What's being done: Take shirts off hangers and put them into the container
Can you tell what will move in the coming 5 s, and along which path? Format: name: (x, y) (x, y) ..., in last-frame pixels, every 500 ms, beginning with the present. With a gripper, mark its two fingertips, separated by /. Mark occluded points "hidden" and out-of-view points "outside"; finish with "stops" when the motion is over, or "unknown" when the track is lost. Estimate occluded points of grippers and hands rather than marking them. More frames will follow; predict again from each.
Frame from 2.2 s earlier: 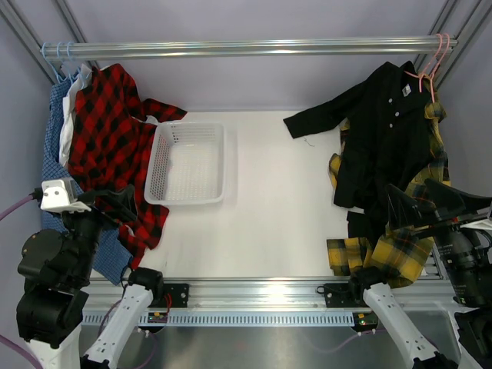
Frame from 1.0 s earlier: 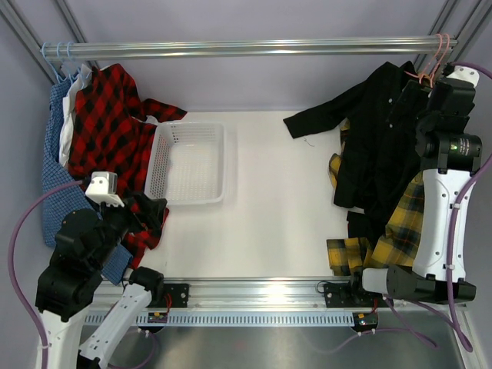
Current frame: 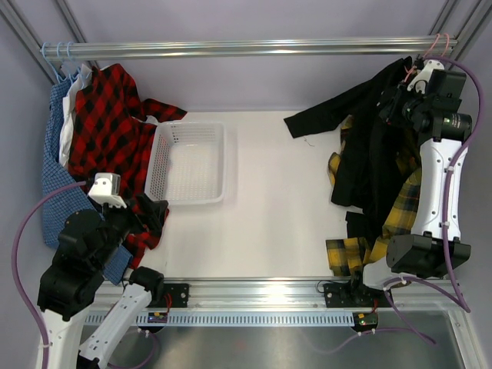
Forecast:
black shirt: (372, 138) (364, 137) (361, 140) (343, 160) (327, 180) (328, 184) (323, 183) (317, 181) (312, 180) (312, 182) (314, 185)
pink wire hanger: (404, 88) (388, 85) (379, 94) (346, 129) (313, 162) (314, 165) (308, 161) (301, 157) (295, 154) (290, 155) (286, 157)
robot's left gripper: (137, 200)/(167, 201) (140, 198)/(169, 199) (141, 194)/(171, 195) (177, 167)/(200, 171) (273, 139)/(300, 154) (307, 142)/(325, 151) (308, 141)/(308, 141) (288, 103)/(289, 104) (294, 118)/(294, 118) (288, 124)/(288, 124) (288, 127)/(288, 127)
robot's right gripper: (381, 114)/(386, 115) (381, 114)/(381, 114) (372, 127)/(372, 127) (330, 183)/(330, 183) (320, 198)/(320, 198) (315, 205)/(315, 205) (313, 204)/(313, 204) (318, 168)/(332, 157) (304, 180)/(317, 175) (297, 172)/(310, 171) (293, 168)/(298, 168)

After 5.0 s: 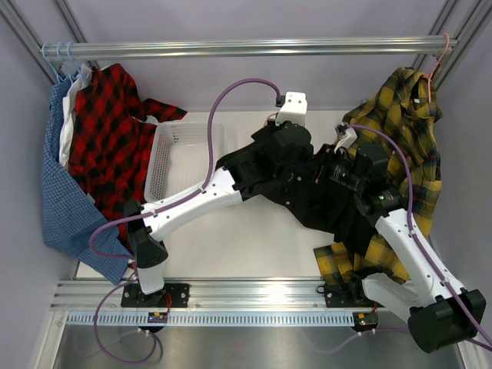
black shirt: (314, 185) (311, 186) (308, 186) (305, 187) (302, 187) (298, 187) (294, 188) (290, 188) (286, 188) stops
pink wire hanger: (286, 158) (278, 158) (270, 159) (262, 160) (258, 161) (254, 162) (252, 162) (250, 160) (248, 157) (251, 158) (255, 160)
robot's left gripper: (288, 127)/(288, 127) (275, 126)/(275, 126) (261, 130)/(262, 130) (254, 130)/(255, 130) (256, 126)/(256, 126) (250, 135)/(250, 135) (243, 141)/(243, 141) (242, 142)/(242, 142) (237, 130)/(238, 130) (255, 128)/(256, 129) (255, 129)/(255, 129)
robot's right gripper: (294, 167)/(297, 167) (322, 150)/(322, 150) (337, 170)/(337, 170) (338, 178)/(338, 178) (340, 184)/(340, 184) (341, 179)/(341, 179) (334, 179)/(334, 179) (325, 189)/(325, 189) (332, 181)/(341, 183) (318, 174)/(342, 169) (310, 175)/(325, 170)

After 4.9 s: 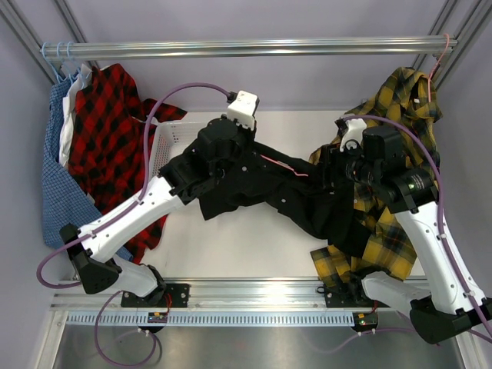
black shirt: (286, 190) (286, 190) (286, 191) (284, 191) (275, 192) (272, 198) (274, 202) stops
pink wire hanger: (255, 160) (255, 160) (254, 162) (251, 163) (253, 158) (267, 166) (291, 164) (320, 148) (349, 131) (362, 118) (359, 109)
robot's left gripper: (255, 128)/(255, 129) (254, 130)/(255, 130) (254, 132)/(255, 132) (250, 135)/(251, 135) (239, 121)/(240, 121) (267, 129)/(268, 129) (292, 139)/(293, 140) (278, 133)/(304, 145) (227, 149)/(258, 154) (178, 183)/(208, 185) (168, 202)/(198, 205)
robot's right gripper: (310, 175)/(326, 171) (311, 176)/(322, 173) (314, 174)/(315, 174) (317, 175)/(317, 175) (324, 198)/(325, 198) (336, 187)/(359, 182) (316, 193)/(333, 187) (324, 197)/(324, 197) (353, 184)/(353, 184) (355, 124)/(355, 124) (361, 120)/(361, 120)

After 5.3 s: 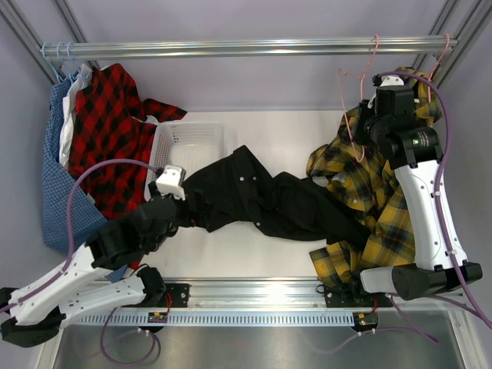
black shirt: (274, 202) (274, 202) (272, 202) (271, 199) (271, 196) (221, 170) (218, 172) stops
robot's left gripper: (183, 198)/(212, 204) (247, 185)/(275, 194) (267, 202)/(292, 210) (281, 213)/(286, 214) (270, 185)/(271, 185) (194, 134)/(194, 134) (185, 156)/(185, 156) (172, 156)/(197, 152) (238, 160)/(265, 165) (256, 188)/(279, 195) (263, 197)/(270, 200)
robot's right gripper: (353, 132)/(358, 133) (353, 158)/(385, 163) (348, 187)/(378, 190) (344, 196)/(372, 198) (345, 195)/(374, 197) (347, 192)/(376, 193) (344, 194)/(374, 195) (343, 199)/(372, 199) (343, 198)/(372, 199) (340, 200)/(368, 200) (339, 201)/(367, 201)

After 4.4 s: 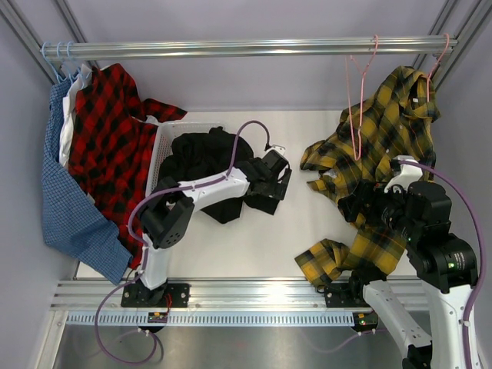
black shirt: (218, 173) (217, 173) (214, 172) (211, 171) (211, 171) stops
robot's left gripper: (255, 186)/(279, 193) (260, 197)/(274, 201) (254, 190)/(254, 190) (175, 142)/(175, 142) (176, 178)/(185, 178) (191, 148)/(219, 153) (207, 195)/(233, 203) (211, 210)/(223, 211) (205, 179)/(205, 179) (170, 152)/(170, 152) (179, 172)/(185, 172)

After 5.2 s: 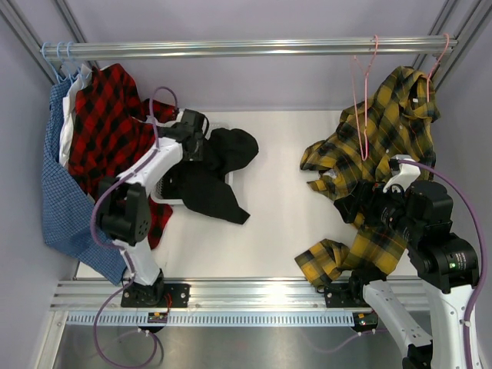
black shirt: (208, 171) (208, 171) (208, 171) (208, 171) (207, 168) (206, 164) (206, 161) (206, 161) (206, 161) (202, 161) (196, 162)
robot's left gripper: (165, 157)/(190, 158) (196, 181)/(225, 179) (219, 211)/(245, 208) (228, 215)/(237, 213) (217, 206)/(217, 206) (186, 148)/(186, 148) (201, 173)/(201, 173) (191, 144)/(218, 143) (239, 146)/(259, 160) (238, 144)/(239, 145) (189, 143)/(189, 143)
robot's right gripper: (336, 201)/(364, 200) (332, 198)/(359, 197) (326, 202)/(351, 199) (324, 210)/(348, 205) (325, 210)/(349, 205) (327, 207)/(352, 203) (327, 204)/(352, 202) (327, 202)/(352, 200) (327, 202)/(352, 201) (329, 207)/(354, 206) (330, 206)/(355, 205)

